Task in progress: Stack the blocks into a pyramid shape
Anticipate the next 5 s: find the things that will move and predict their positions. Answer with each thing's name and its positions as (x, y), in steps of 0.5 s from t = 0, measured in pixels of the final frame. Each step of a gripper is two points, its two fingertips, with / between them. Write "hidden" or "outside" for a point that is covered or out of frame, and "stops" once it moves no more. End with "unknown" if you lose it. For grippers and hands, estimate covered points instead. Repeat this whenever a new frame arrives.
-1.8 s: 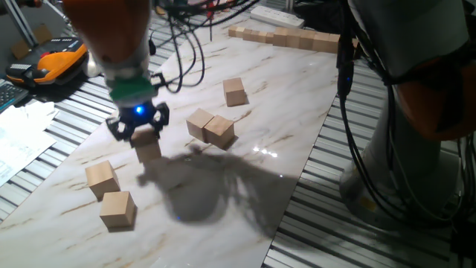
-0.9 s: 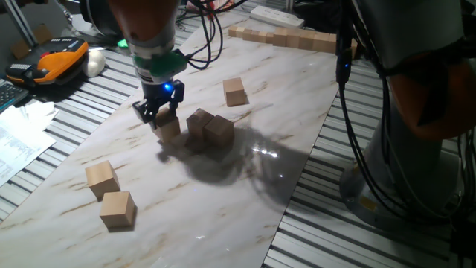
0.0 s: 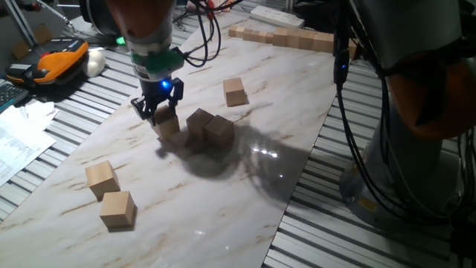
wooden cube: (164, 122) (167, 115) (172, 114) (177, 115) (179, 115) (181, 117) stops
gripper: (153, 122)/(171, 113) (156, 113)/(172, 104) (164, 110)/(178, 101) (168, 116)/(180, 105) (171, 116)/(183, 105) (173, 118)/(185, 107) (175, 119)/(187, 108) stops

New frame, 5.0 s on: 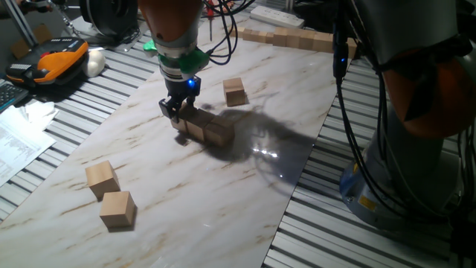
gripper: (176, 120)/(189, 109) (177, 120)/(189, 109) (177, 120)/(190, 110) (175, 120)/(192, 107) (171, 110)/(188, 97) (164, 101)/(176, 94) (165, 103)/(167, 102) (166, 102)/(166, 102) (166, 102)/(166, 102) (166, 102)/(166, 102) (151, 106)/(154, 105)

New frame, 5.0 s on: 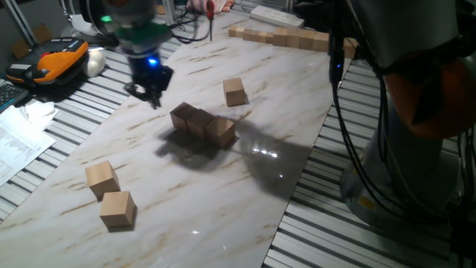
gripper: (151, 106)/(154, 105) (125, 111)/(135, 107) (112, 126)/(124, 122) (99, 145)/(112, 141) (91, 151)/(112, 144) (88, 153)/(110, 144) (80, 161)/(103, 153) (75, 166)/(105, 155) (77, 169)/(106, 159) (80, 173)/(109, 163) (82, 178)/(111, 167)

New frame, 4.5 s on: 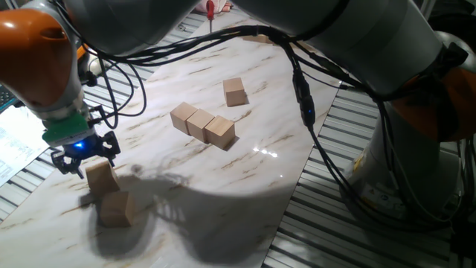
wooden cube: (103, 179) (103, 176) (104, 173) (104, 170) (117, 149) (128, 140) (132, 138) (137, 135) (142, 131) (153, 127) (170, 121)
gripper: (80, 173)/(109, 163) (82, 178)/(111, 167) (87, 178)/(110, 168) (89, 167)/(111, 156) (99, 148)/(119, 135) (118, 141)/(134, 127) (117, 140)/(136, 128) (117, 140)/(136, 128) (125, 134)/(143, 122) (147, 122)/(163, 110) (168, 116)/(181, 104)

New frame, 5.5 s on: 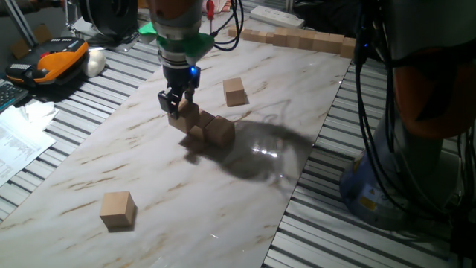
wooden cube: (184, 116) (184, 115) (187, 113) (195, 113) (202, 113) (204, 113) (205, 114) stops
gripper: (175, 116)/(188, 103) (174, 115)/(189, 104) (179, 111)/(194, 99) (192, 109)/(205, 97) (193, 113)/(207, 102) (196, 113)/(209, 101) (196, 114)/(209, 103) stops

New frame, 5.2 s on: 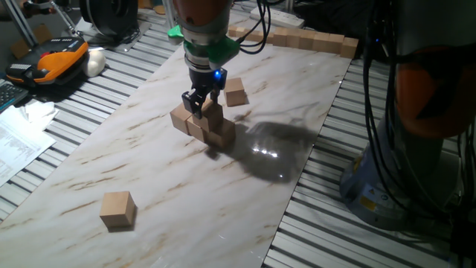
gripper: (199, 116)/(213, 104) (198, 116)/(214, 104) (195, 109)/(213, 95) (187, 100)/(198, 93) (181, 107)/(183, 106) (181, 112)/(181, 112) (180, 112)/(180, 112) (179, 113)/(179, 113) (156, 116)/(156, 116) (140, 129)/(140, 129) (127, 154)/(131, 152)

